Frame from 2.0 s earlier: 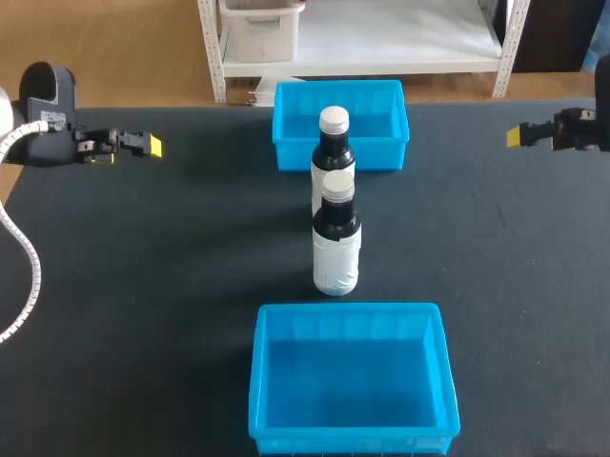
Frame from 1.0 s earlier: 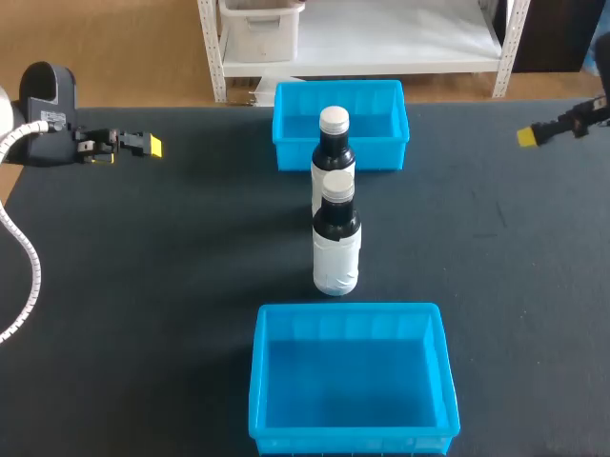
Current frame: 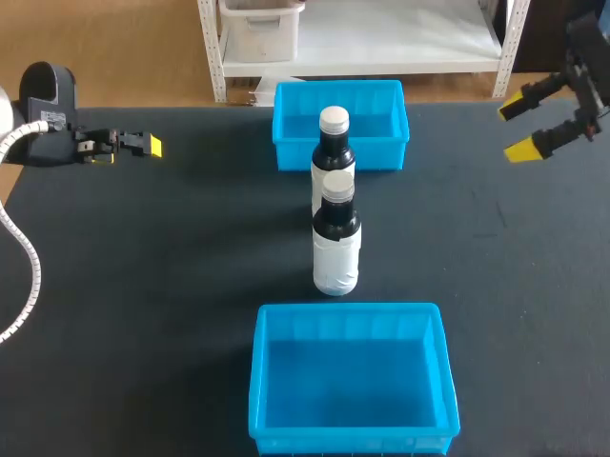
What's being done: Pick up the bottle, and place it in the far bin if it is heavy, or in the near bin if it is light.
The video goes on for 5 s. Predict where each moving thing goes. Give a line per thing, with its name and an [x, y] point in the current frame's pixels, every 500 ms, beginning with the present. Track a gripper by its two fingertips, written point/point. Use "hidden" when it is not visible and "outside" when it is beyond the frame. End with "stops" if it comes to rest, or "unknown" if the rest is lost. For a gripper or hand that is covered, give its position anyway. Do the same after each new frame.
dark bottle with white label and cap: [336, 238] [336, 238] [336, 238] [336, 238] [336, 238] [337, 238] [337, 239] [337, 239] [366, 221] [395, 202] [420, 185]
robot's right gripper: [506, 155]/[500, 117] [439, 186]/[439, 144] [386, 217]/[382, 172] [352, 226]/[347, 185] [337, 233]/[335, 193] [331, 232]/[328, 193] [330, 226]/[328, 198] [329, 219]/[328, 200] [340, 207]/[340, 188] [372, 185]/[373, 166] [416, 161]/[418, 141]

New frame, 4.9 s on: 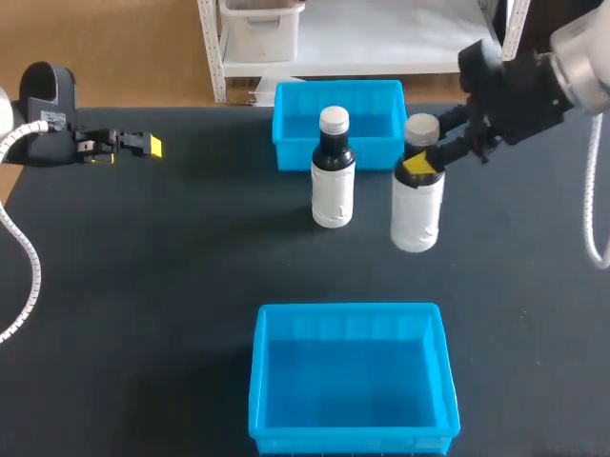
dark bottle with white label and cap: [417, 188] [428, 177] [396, 207] [336, 271] [321, 309] [313, 328] [307, 332] stops
robot's right gripper: [410, 165]/[412, 145] [429, 150]/[430, 128] [393, 185]/[386, 156] [325, 260]/[311, 230] [321, 297]/[300, 269] [314, 319]/[290, 295] [307, 323]/[282, 302] [306, 322]/[281, 301] [337, 318]/[293, 275] [404, 242]/[379, 200] [408, 186]/[399, 147]

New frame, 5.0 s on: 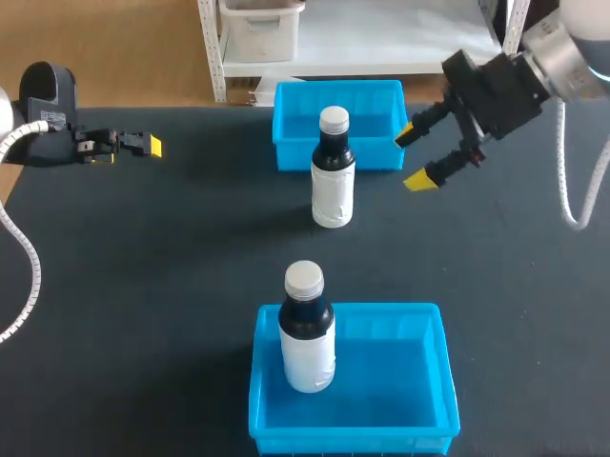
dark bottle with white label and cap: [333, 171] [333, 171] [333, 171] [333, 171] [333, 172] [333, 174] [337, 172] [373, 150] [432, 145] [456, 166] [470, 190]
robot's right gripper: [408, 186]/[399, 147] [370, 164]/[364, 129] [349, 159]/[345, 126] [331, 158]/[327, 126] [328, 161]/[324, 130] [327, 155]/[324, 136] [329, 151]/[327, 135] [362, 125]/[361, 109] [427, 118]/[425, 102] [475, 127]/[468, 108] [471, 166]/[457, 142]

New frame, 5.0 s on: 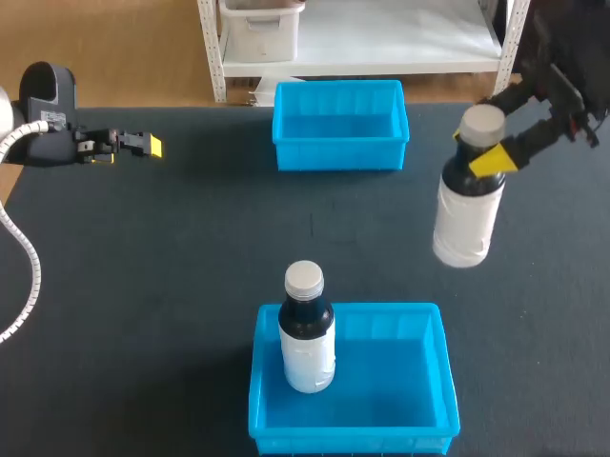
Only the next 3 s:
dark bottle with white label and cap: [470, 190] [434, 256] [413, 295] [402, 315] [389, 326] stops
robot's right gripper: [471, 166]/[457, 142] [449, 230]/[433, 201] [413, 281]/[391, 251] [401, 301]/[377, 275] [395, 315]/[371, 291] [395, 315]/[371, 292] [409, 326]/[363, 281]

